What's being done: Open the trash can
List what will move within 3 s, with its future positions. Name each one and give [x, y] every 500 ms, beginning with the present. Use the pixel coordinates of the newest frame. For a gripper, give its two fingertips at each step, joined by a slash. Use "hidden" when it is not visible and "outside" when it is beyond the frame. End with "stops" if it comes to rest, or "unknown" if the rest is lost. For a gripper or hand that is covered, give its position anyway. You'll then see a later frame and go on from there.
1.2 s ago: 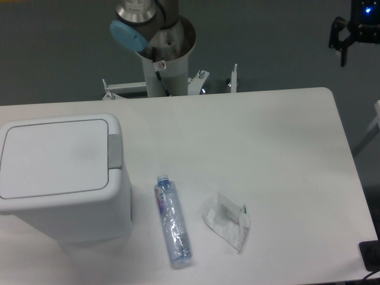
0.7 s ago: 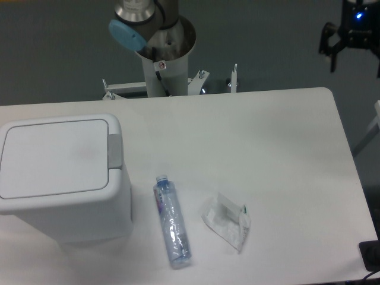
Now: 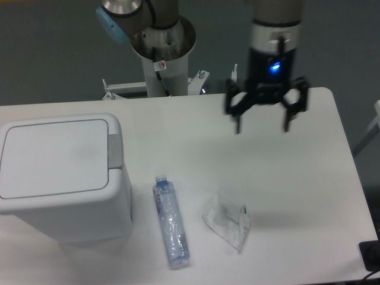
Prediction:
white trash can lid: [55, 159] [55, 159] [55, 159] [55, 159] [37, 154] [6, 145] [6, 152]
gripper: [287, 127]/[243, 130] [196, 149]/[153, 150] [164, 152]/[120, 150] [160, 154]/[116, 153] [162, 159]/[120, 158] [162, 160]/[120, 159] [218, 147]/[168, 148]

